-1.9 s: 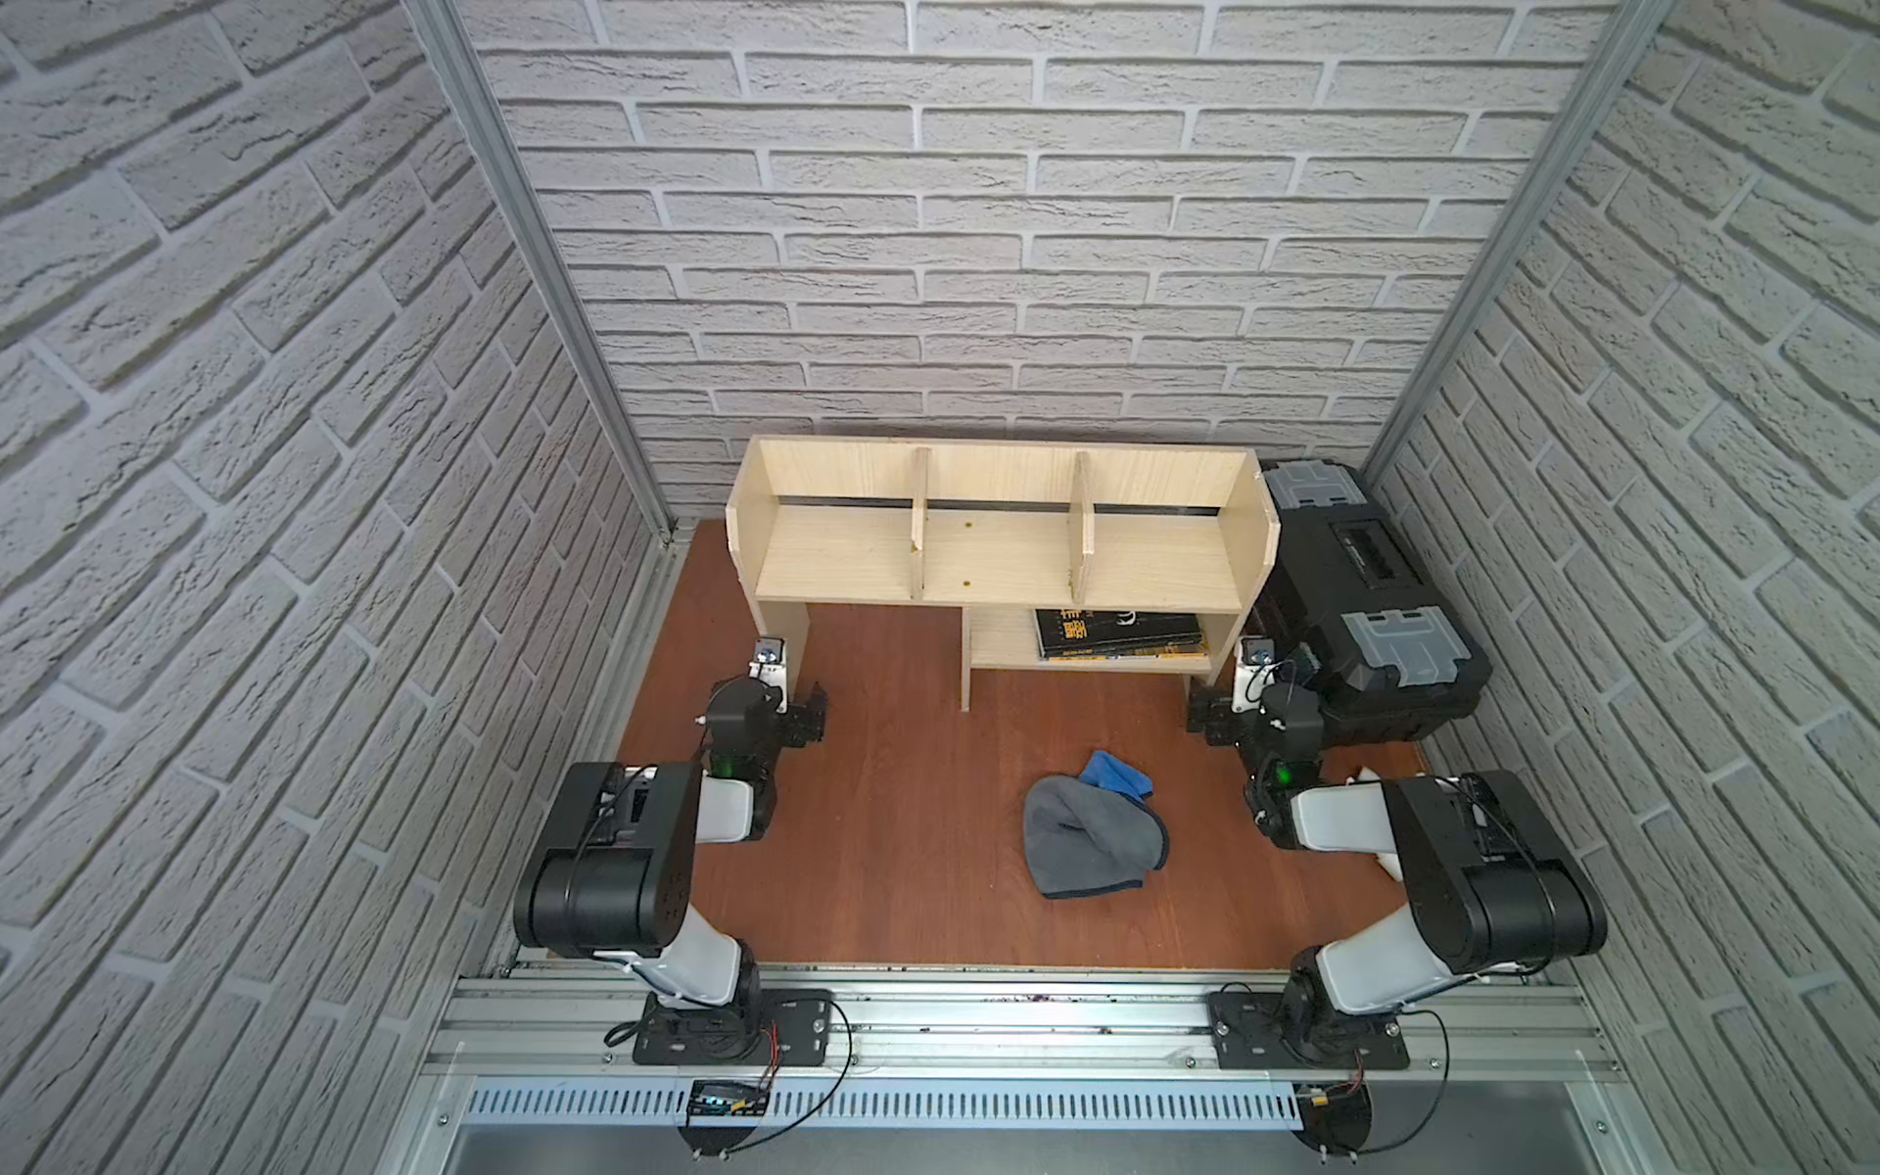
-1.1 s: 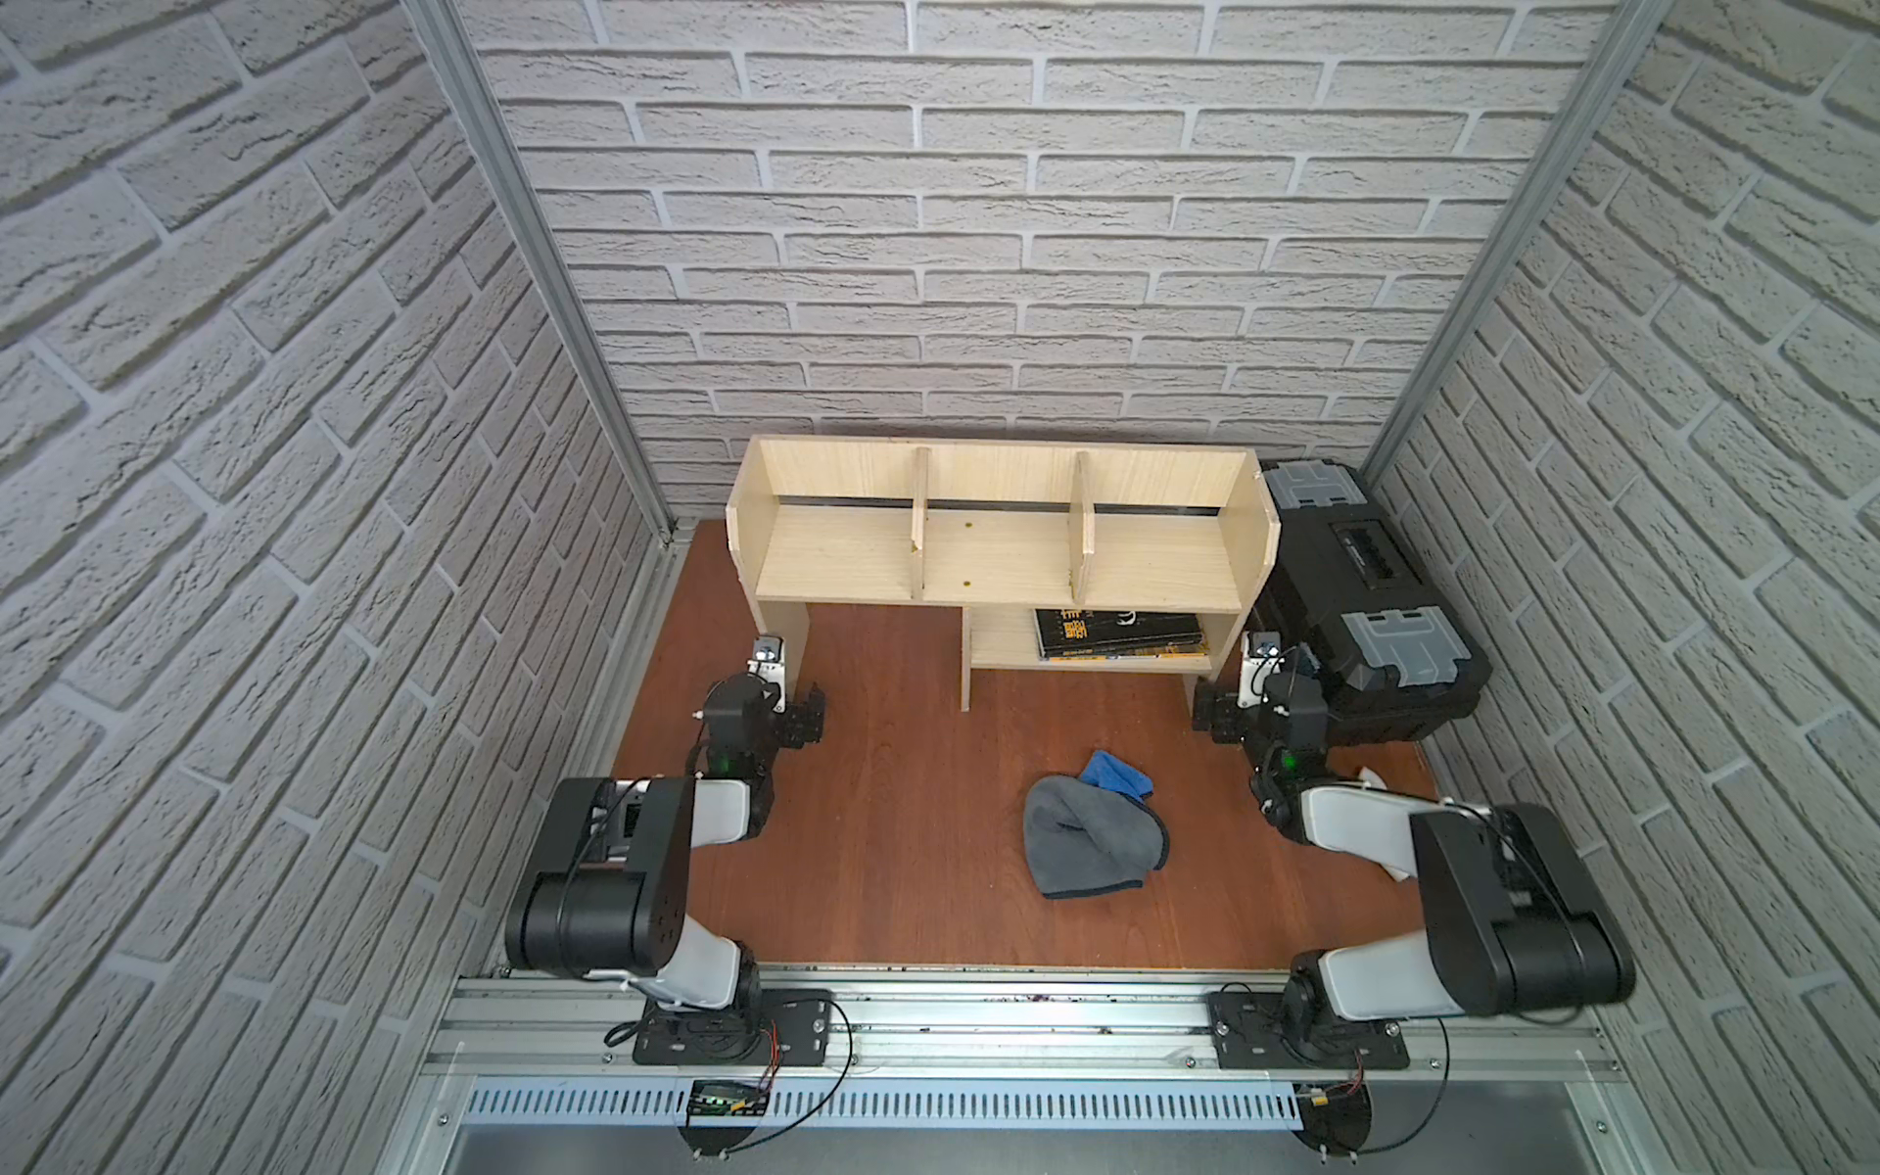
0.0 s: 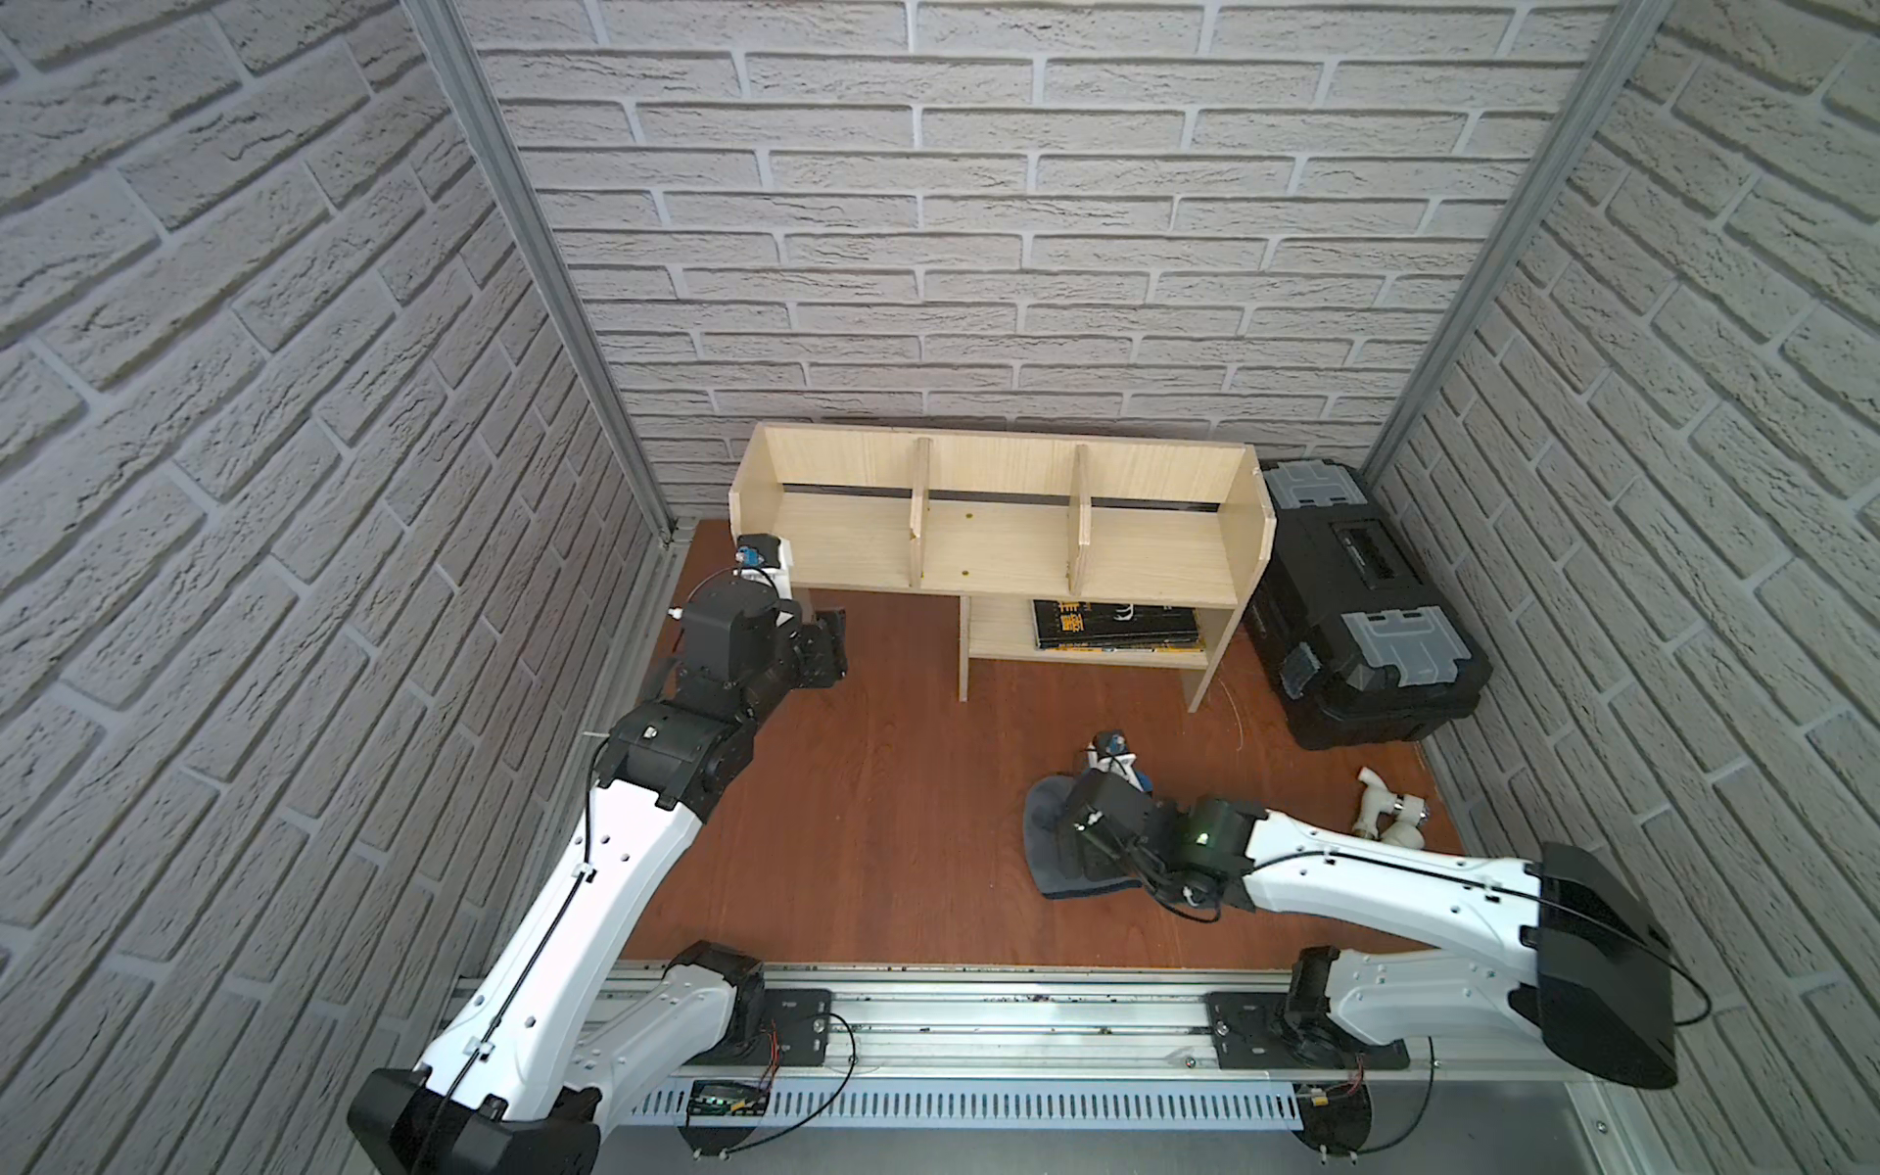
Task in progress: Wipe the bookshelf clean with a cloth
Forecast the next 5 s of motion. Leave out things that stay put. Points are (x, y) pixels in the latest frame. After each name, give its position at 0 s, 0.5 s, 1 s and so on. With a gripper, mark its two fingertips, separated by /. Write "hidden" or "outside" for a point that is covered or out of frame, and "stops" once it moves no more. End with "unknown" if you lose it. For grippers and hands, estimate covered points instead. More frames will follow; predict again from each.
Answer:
grey and blue cloth: (1093, 828) (1075, 814) (1016, 790) (987, 681) (943, 637) (944, 675) (948, 668) (951, 660) (952, 665) (997, 689) (1140, 695)
robot's left gripper: (788, 620)/(841, 612) (782, 615)/(840, 607) (713, 547)/(781, 530) (752, 546)/(792, 535) (746, 552)/(757, 549) stops
robot's right gripper: (1063, 828)/(1136, 818) (1047, 841)/(1074, 836) (1032, 815)/(1037, 814) (996, 709)/(1001, 708) (958, 654)/(964, 653) (966, 684)/(971, 682) (956, 617)/(962, 616) (971, 675)/(976, 673) (974, 634)/(979, 633) (1026, 677)/(1031, 676) (1180, 683)/(1185, 684)

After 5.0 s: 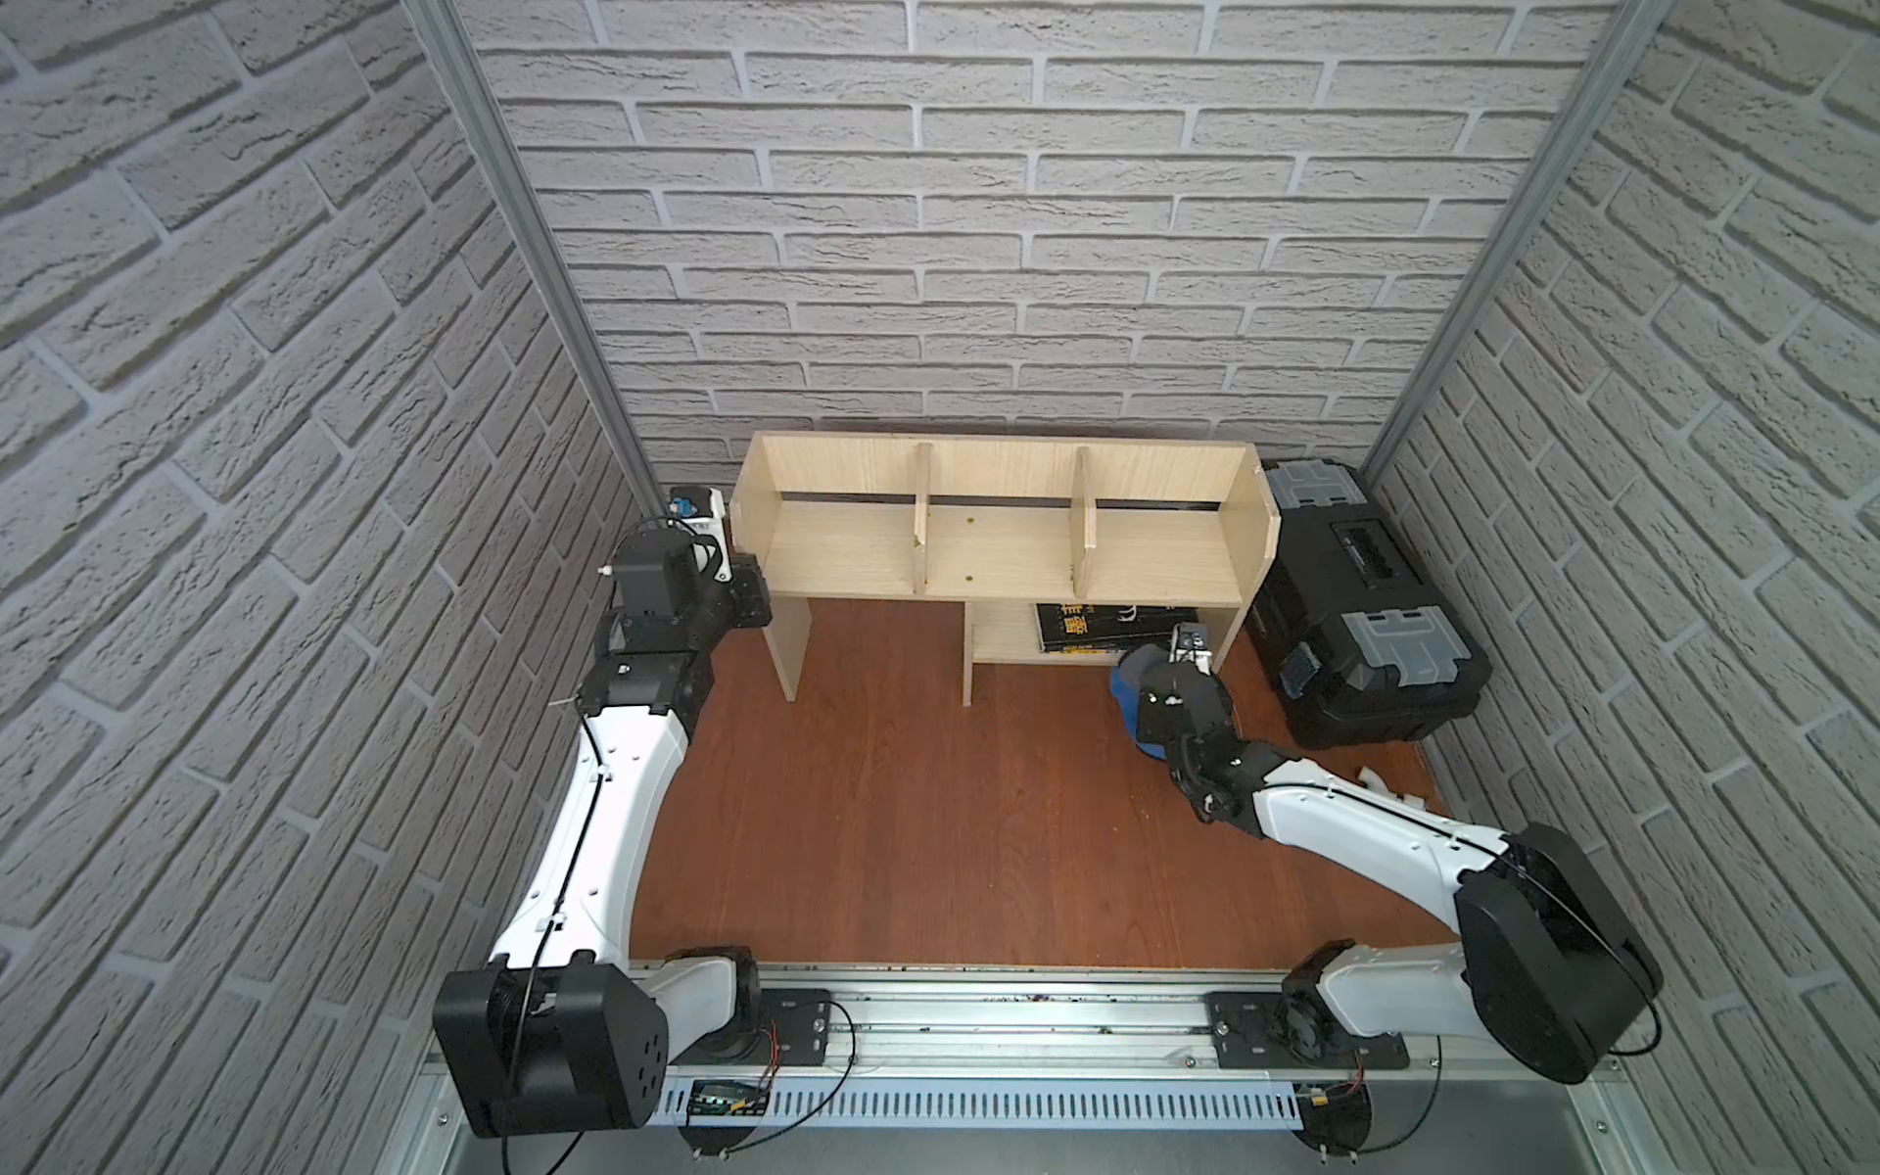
grey and blue cloth: (1146, 696) (1066, 676) (989, 678) (1094, 643) (1211, 668) (1208, 705) (1162, 700) (1092, 689) (936, 692) (949, 681) (943, 653)
robot's right gripper: (1170, 683)/(1175, 683) (1091, 683)/(1096, 683) (1002, 664)/(1007, 662) (1109, 624)/(1115, 624) (1248, 656)/(1254, 658) (1229, 700)/(1234, 702) (1222, 708)/(1228, 710) (1103, 698)/(1109, 698) (930, 676)/(935, 674) (939, 666)/(944, 664) (943, 631)/(948, 630)

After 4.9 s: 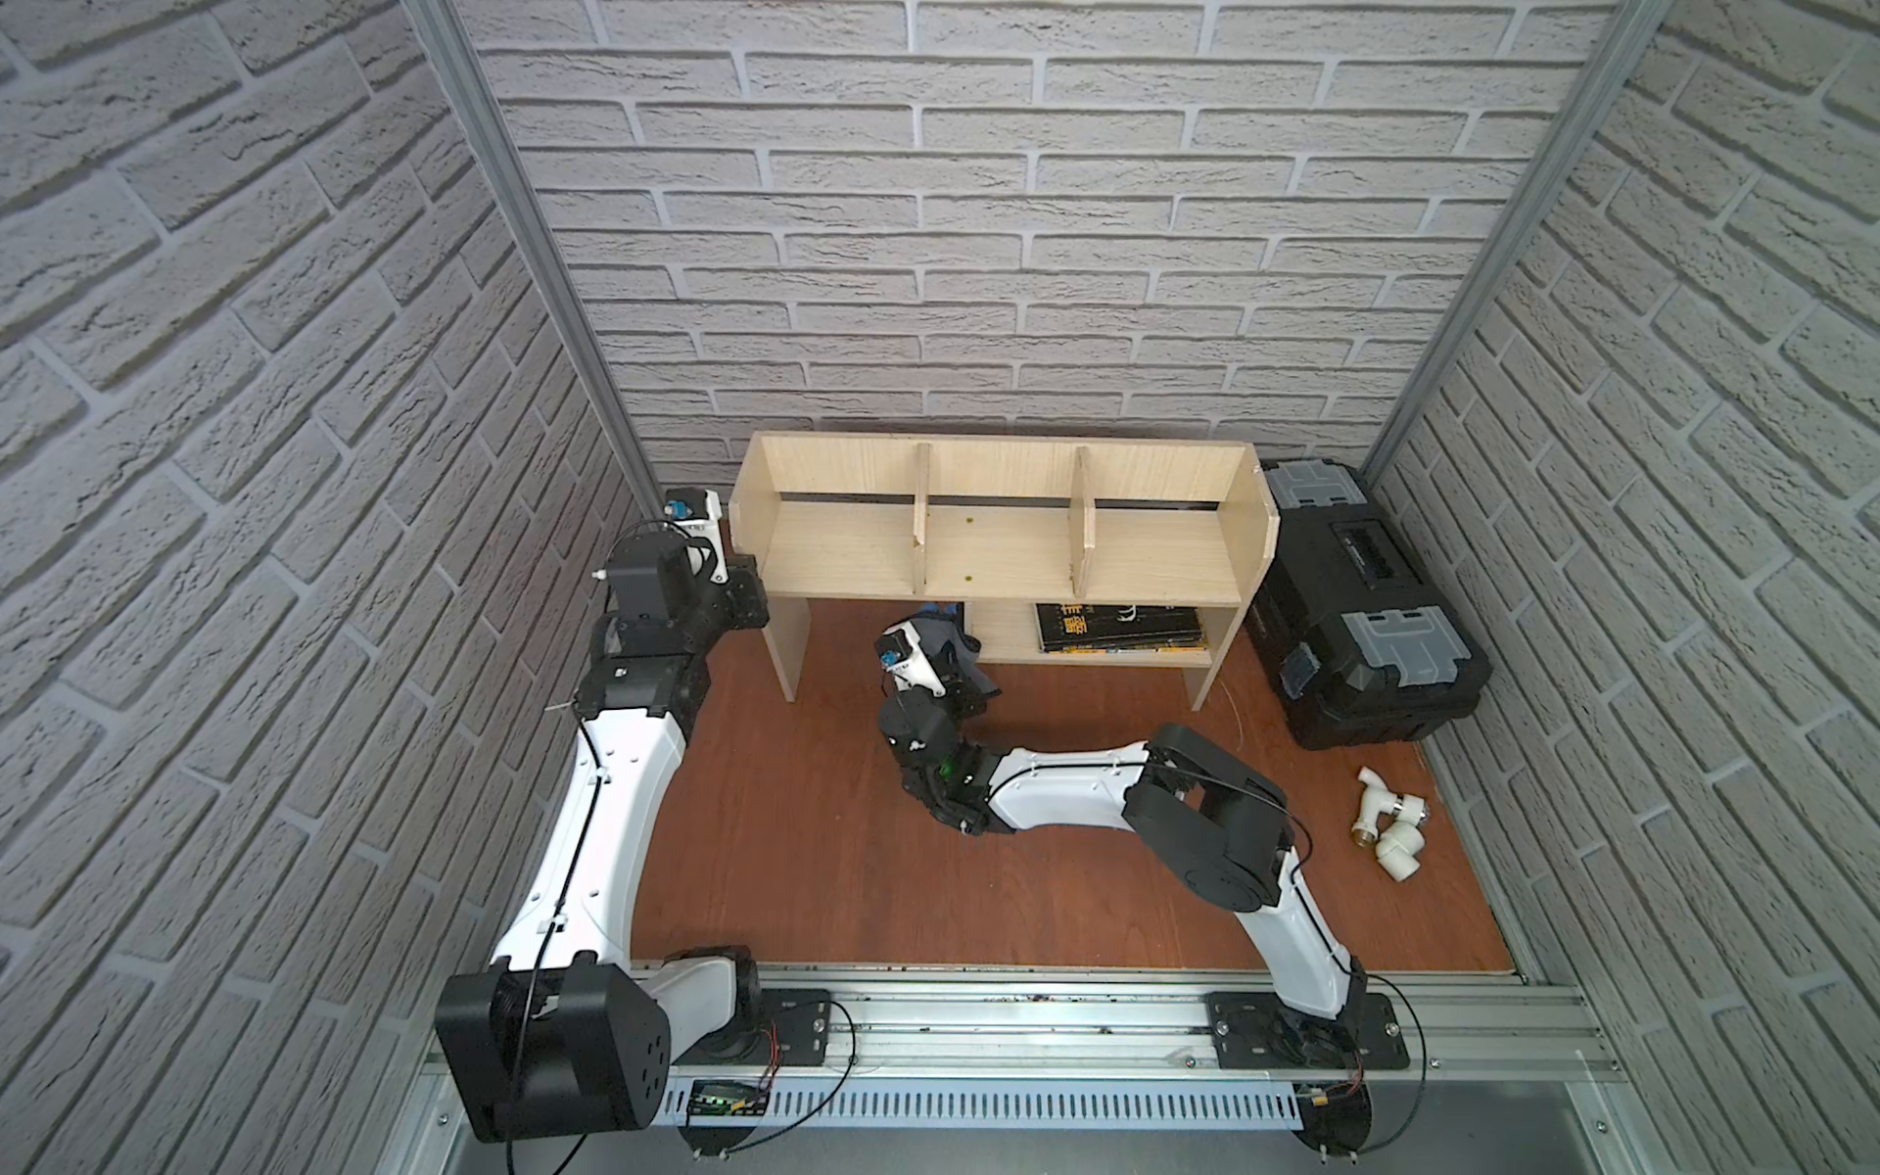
grey and blue cloth: (943, 652) (945, 661) (919, 650) (843, 630) (789, 642) (787, 632) (840, 702) (928, 637) (936, 700) (942, 726) (976, 728)
robot's left gripper: (740, 563)/(750, 561) (740, 563)/(749, 561) (739, 563)/(749, 561) (740, 565)/(750, 563) (741, 565)/(750, 563) (741, 565)/(750, 563) (741, 565)/(750, 563) (741, 565)/(750, 563) (738, 566)/(753, 562) (673, 561)/(744, 530) (897, 733)/(931, 736)
robot's right gripper: (944, 645)/(949, 643) (954, 643)/(960, 643) (934, 630)/(939, 629) (835, 608)/(840, 606) (794, 680)/(799, 678) (788, 633)/(793, 631) (847, 716)/(852, 713) (939, 612)/(945, 611) (956, 709)/(961, 707) (969, 713)/(973, 711) (1018, 736)/(1020, 733)

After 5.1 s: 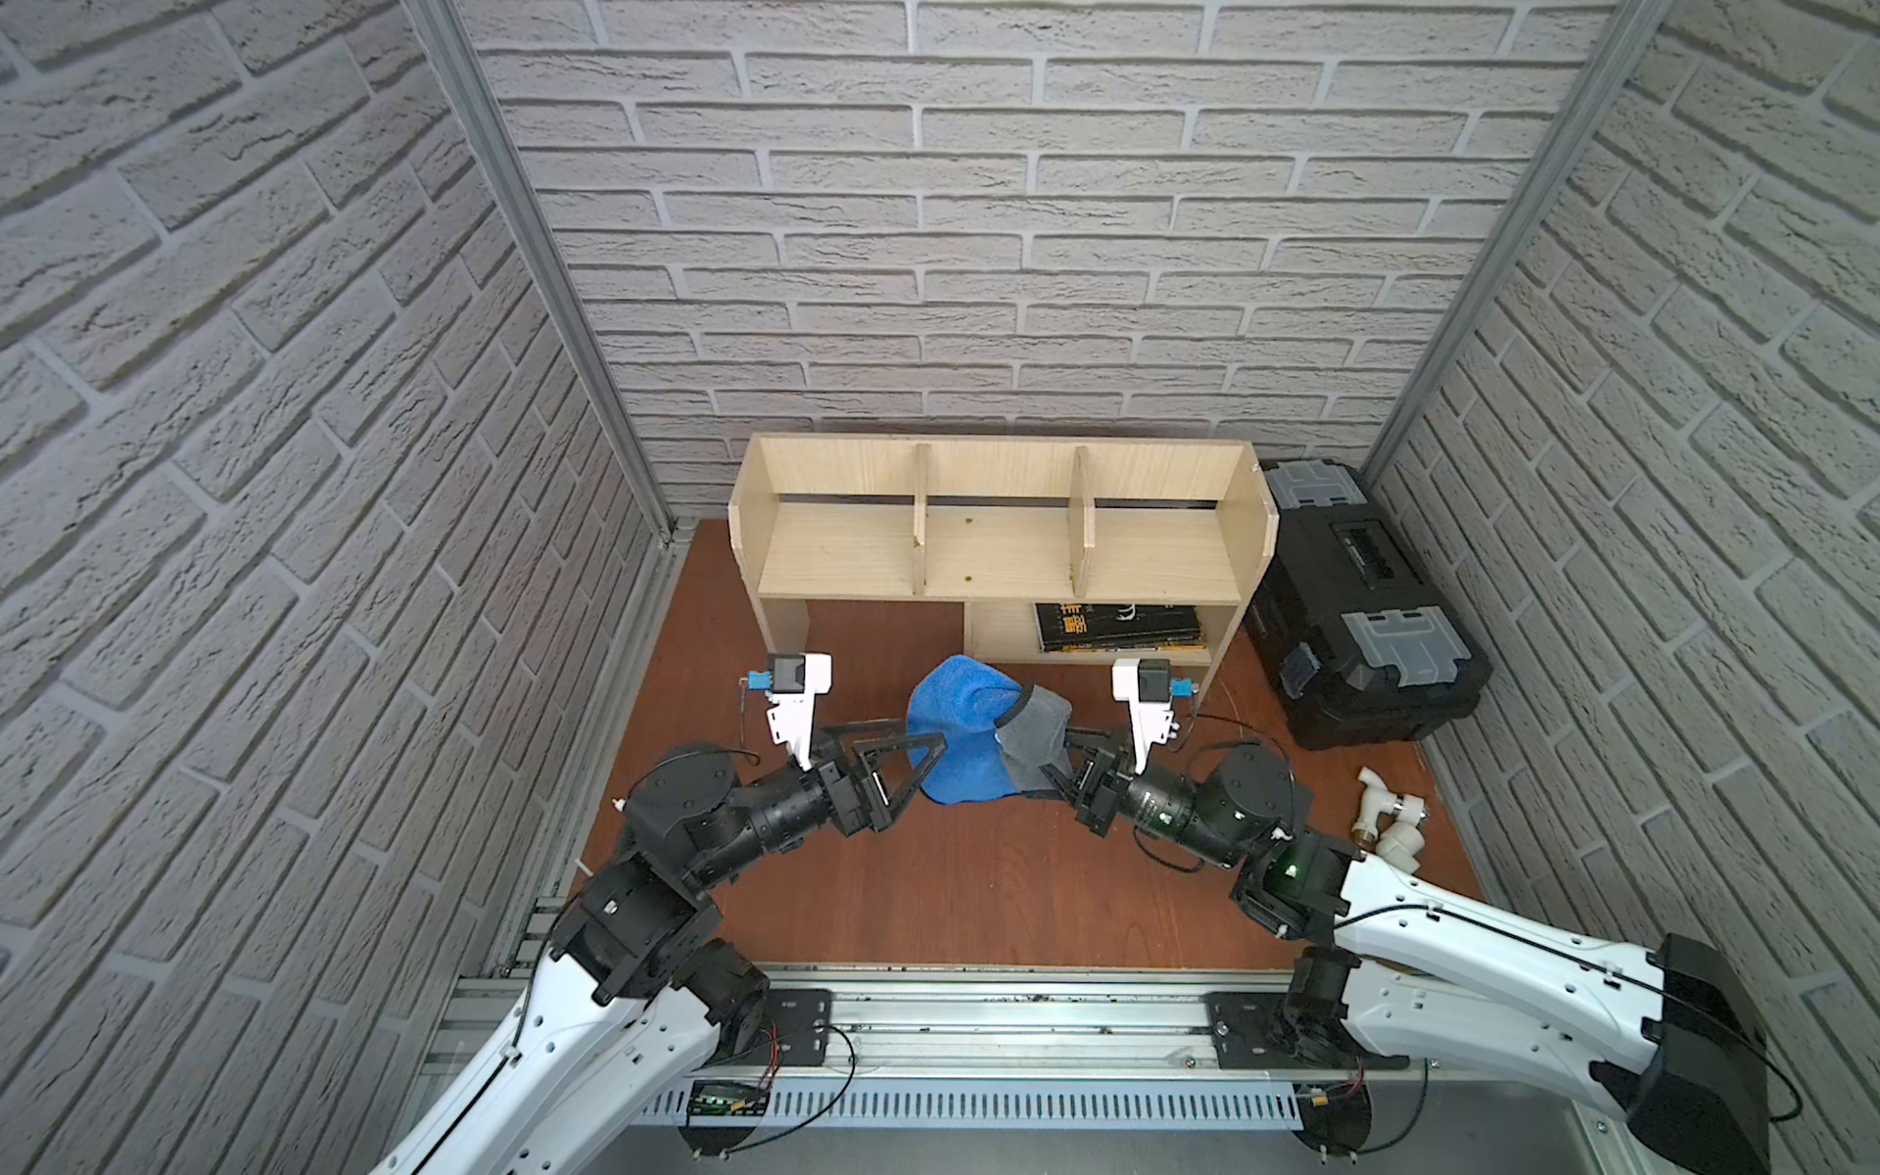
grey and blue cloth: (981, 728) (965, 737) (945, 749) (942, 754) (905, 748) (865, 701) (839, 621) (847, 563) (882, 556) (831, 555) (847, 542)
robot's left gripper: (908, 731)/(940, 735) (947, 719)/(970, 725) (936, 736)/(966, 747) (951, 742)/(956, 744) (913, 733)/(921, 736) (880, 728)/(890, 730) (822, 585)/(836, 586) (840, 544)/(852, 545) (884, 535)/(895, 535) (808, 527)/(819, 525) (858, 522)/(868, 521)
robot's right gripper: (1020, 734)/(1022, 731) (977, 754)/(978, 751) (949, 764)/(949, 761) (943, 771)/(947, 765) (1044, 733)/(1098, 706) (1225, 538)/(1294, 544) (1245, 565)/(1253, 566) stops

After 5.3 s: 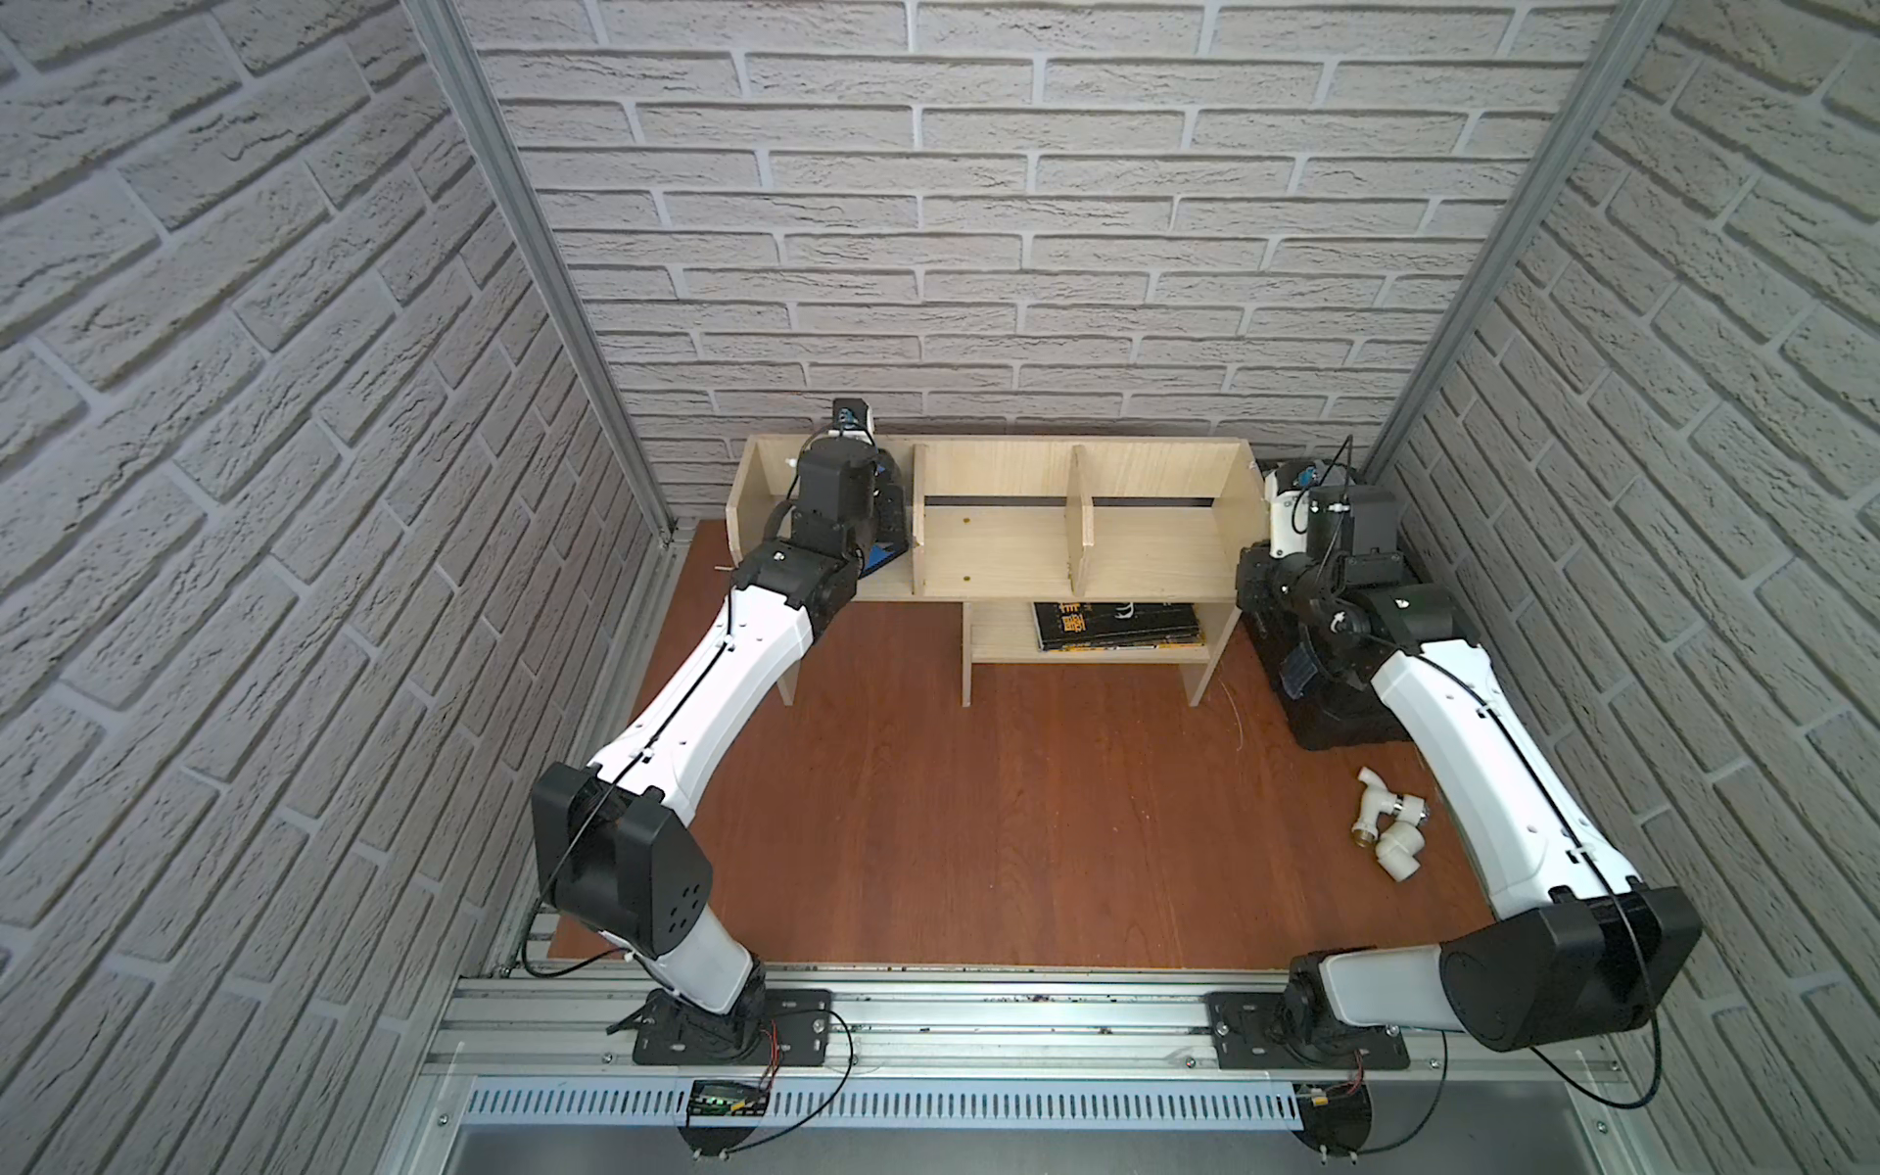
grey and blue cloth: (873, 532) (807, 519) (869, 517) (938, 484) (992, 479) (969, 506) (1027, 499) (1007, 499) (1001, 511) (1016, 522) (1024, 520)
robot's left gripper: (864, 481)/(876, 480) (781, 469)/(793, 469) (885, 516)/(897, 516) (922, 450)/(935, 450) (983, 468)/(995, 469) (970, 507)/(982, 508) (989, 507)/(1001, 509) (1014, 475)/(1026, 478) (975, 499)/(987, 500) (1000, 513)/(1011, 515) (1005, 518)/(1016, 521)

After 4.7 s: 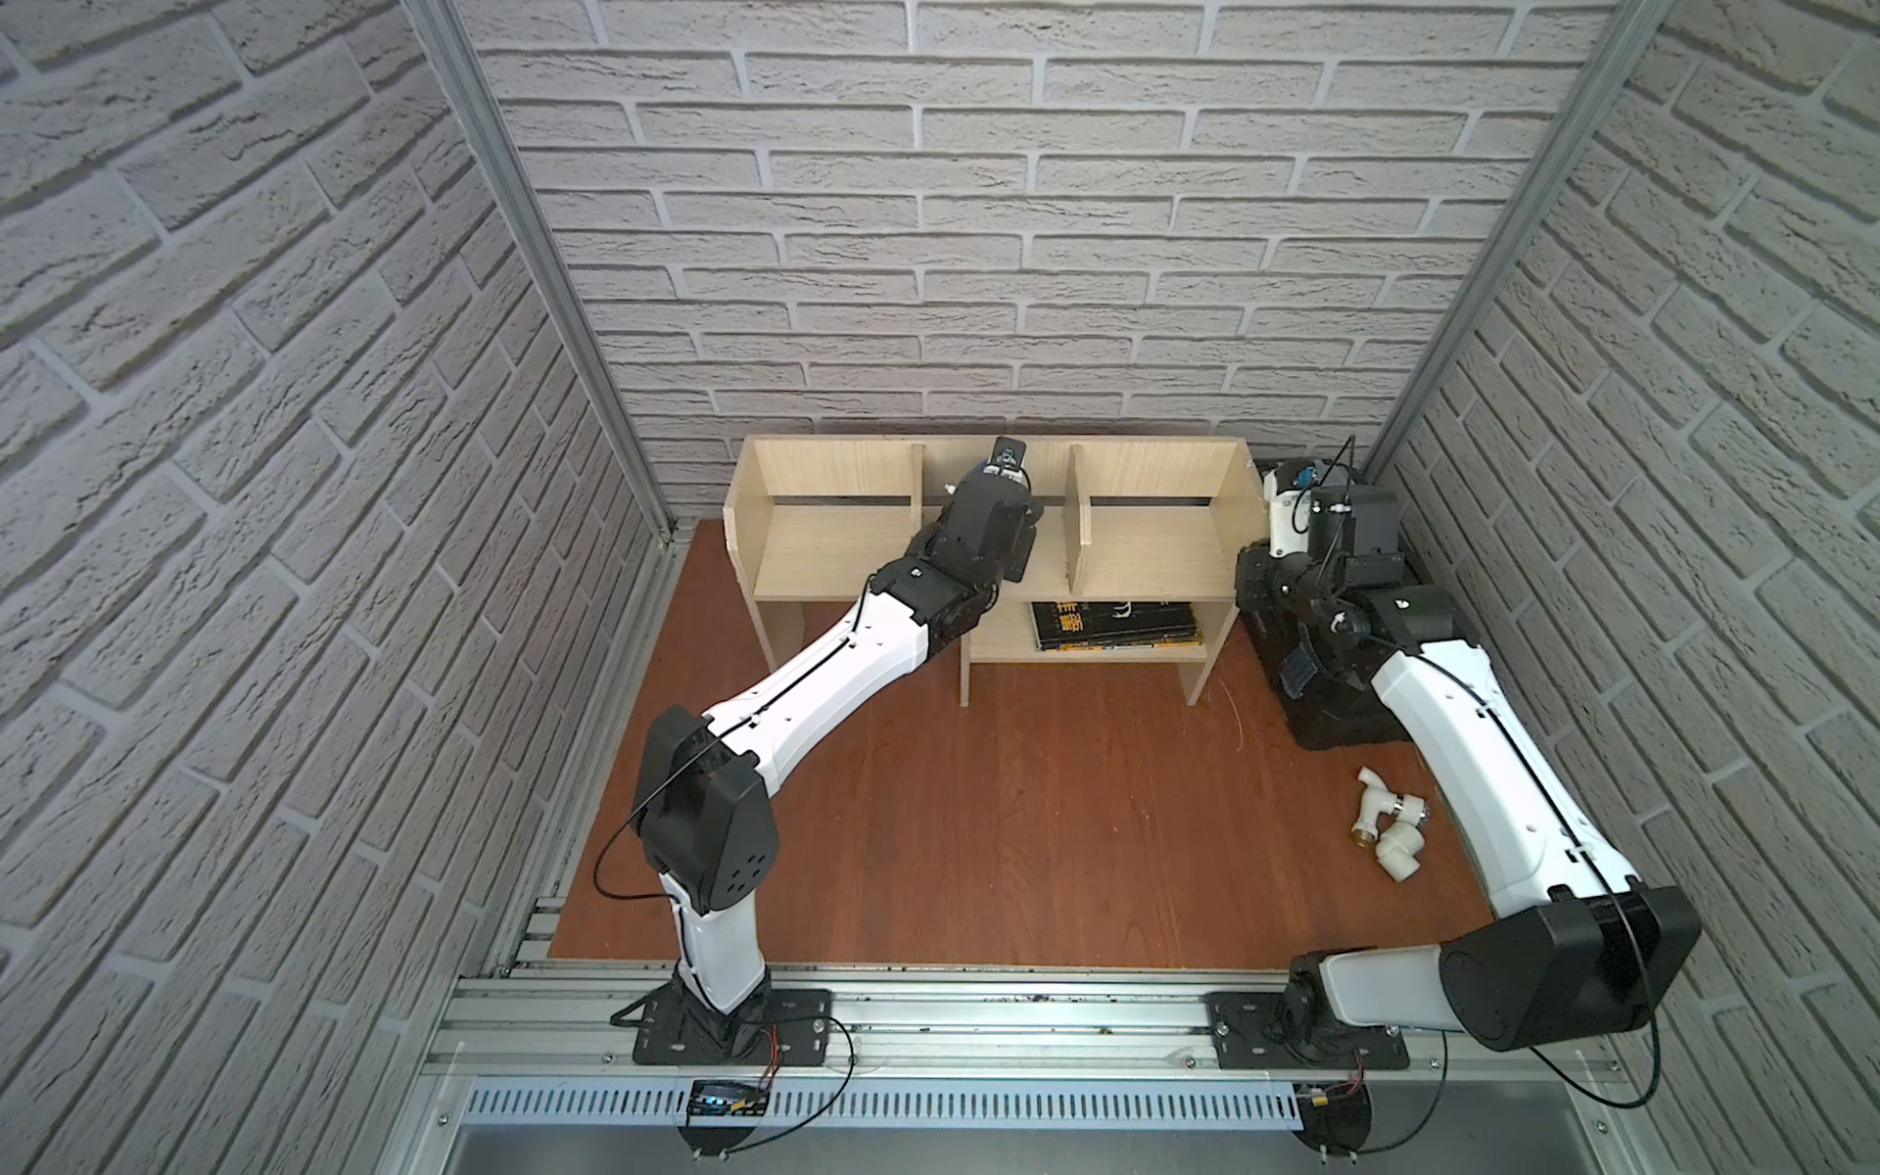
grey and blue cloth: (1005, 520) (1034, 520) (1027, 518) (1029, 536) (1016, 543) (1010, 550) (1013, 556) (1046, 557) (1044, 536) (1031, 528) (1005, 527)
robot's left gripper: (990, 512)/(1002, 514) (1021, 516)/(1032, 518) (981, 505)/(993, 507) (1028, 528)/(1039, 531) (986, 517)/(1023, 521) (979, 522)/(1031, 528) (998, 536)/(1012, 538) (1032, 534)/(1043, 535) (985, 508)/(996, 510) (1016, 523)/(1027, 525) (995, 502)/(1007, 502)
robot's right gripper: (1238, 558)/(1247, 558) (1238, 558)/(1247, 558) (1238, 558)/(1246, 558) (1238, 558)/(1246, 558) (1238, 558)/(1246, 558) (1238, 558)/(1246, 558) (1238, 558)/(1246, 558) (1238, 558)/(1246, 558) (1238, 558)/(1246, 558) (1238, 558)/(1246, 558) (1208, 579)/(1276, 583)

